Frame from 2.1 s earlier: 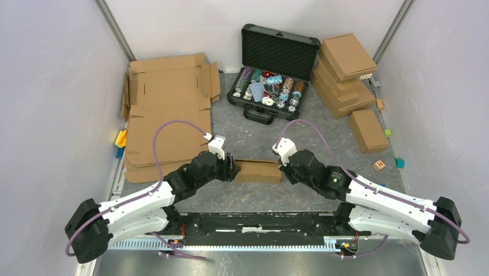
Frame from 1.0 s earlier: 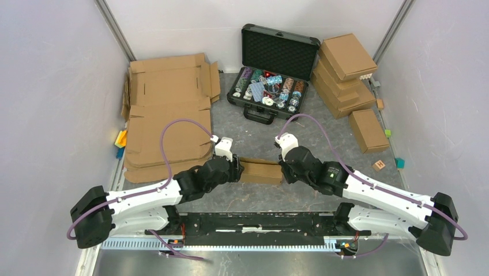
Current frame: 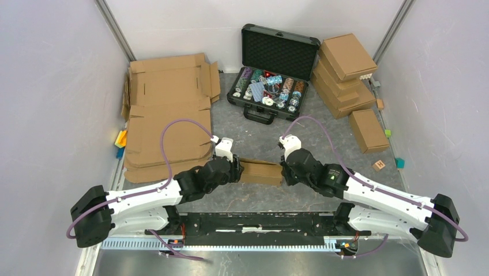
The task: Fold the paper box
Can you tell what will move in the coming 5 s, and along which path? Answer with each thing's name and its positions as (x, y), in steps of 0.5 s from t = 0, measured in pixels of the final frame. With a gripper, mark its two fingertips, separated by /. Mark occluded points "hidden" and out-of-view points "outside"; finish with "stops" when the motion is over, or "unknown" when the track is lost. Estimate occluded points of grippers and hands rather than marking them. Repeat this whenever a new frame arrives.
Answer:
robot's left gripper: (235, 165)/(243, 167) (230, 167)/(241, 170) (230, 162)/(239, 165) (232, 159)/(237, 160) (232, 168)/(233, 169) (232, 168)/(233, 169) (232, 168)/(233, 169) (233, 154)/(235, 154) (235, 166)/(235, 166) stops
robot's right gripper: (282, 172)/(282, 172) (282, 174)/(282, 174) (283, 174)/(283, 174) (283, 174)/(283, 174) (279, 176)/(289, 169) (280, 162)/(282, 161) (287, 173)/(287, 173) (280, 160)/(280, 160) (284, 176)/(284, 176) (278, 168)/(278, 168) (280, 169)/(280, 169)

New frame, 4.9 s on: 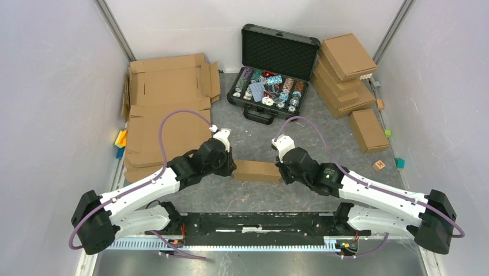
robot's left gripper: (236, 166)/(236, 166) (236, 166)/(236, 166) (235, 181)/(235, 181) (235, 184)/(235, 184) (243, 166)/(243, 166) (239, 164)/(239, 164) (237, 163)/(237, 163) (240, 169)/(240, 169) (238, 165)/(243, 166) (243, 148)/(252, 149) (247, 151)/(249, 151)
robot's right gripper: (280, 169)/(280, 169) (280, 170)/(280, 170) (276, 184)/(276, 184) (279, 186)/(279, 186) (281, 173)/(298, 161) (258, 166)/(270, 150) (253, 172)/(264, 156) (263, 174)/(277, 161) (278, 172)/(295, 165) (280, 174)/(294, 178) (275, 178)/(287, 185)

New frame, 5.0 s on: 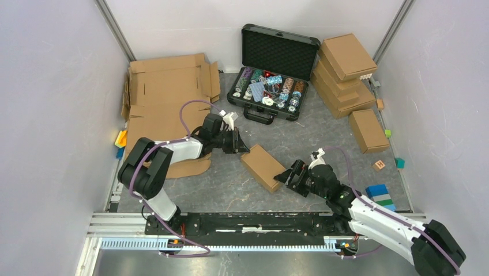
small brown cardboard box: (264, 168) (264, 167) (270, 160) (300, 135) (342, 131) (362, 126) (375, 117) (381, 110) (372, 110) stops
robot's left gripper: (247, 151)/(249, 151) (248, 151)/(249, 151) (240, 155)/(249, 155) (237, 145)/(247, 147) (240, 145)/(249, 146) (240, 145)/(250, 147) (242, 147)/(251, 148) (242, 148)/(251, 149) (241, 148)/(250, 149) (237, 146)/(249, 147) (213, 134)/(230, 135)
robot's right gripper: (275, 178)/(287, 185) (273, 176)/(281, 183) (279, 169)/(284, 175) (307, 140)/(315, 147) (352, 135)/(359, 144) (375, 133)/(380, 144) (377, 129)/(380, 140) (382, 114)/(384, 124) (371, 114)/(373, 133) (357, 120)/(369, 136) (319, 135)/(339, 136)

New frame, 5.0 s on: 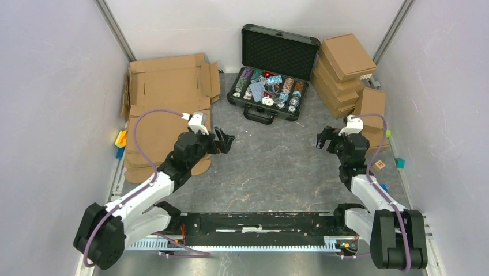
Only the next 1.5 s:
robot's left gripper: (216, 135)/(233, 136) (184, 135)/(204, 134) (172, 139)/(191, 137) (173, 130)/(192, 129)
robot's right gripper: (319, 134)/(339, 136) (326, 140)/(348, 140) (329, 135)/(351, 135) (329, 134)/(351, 134)

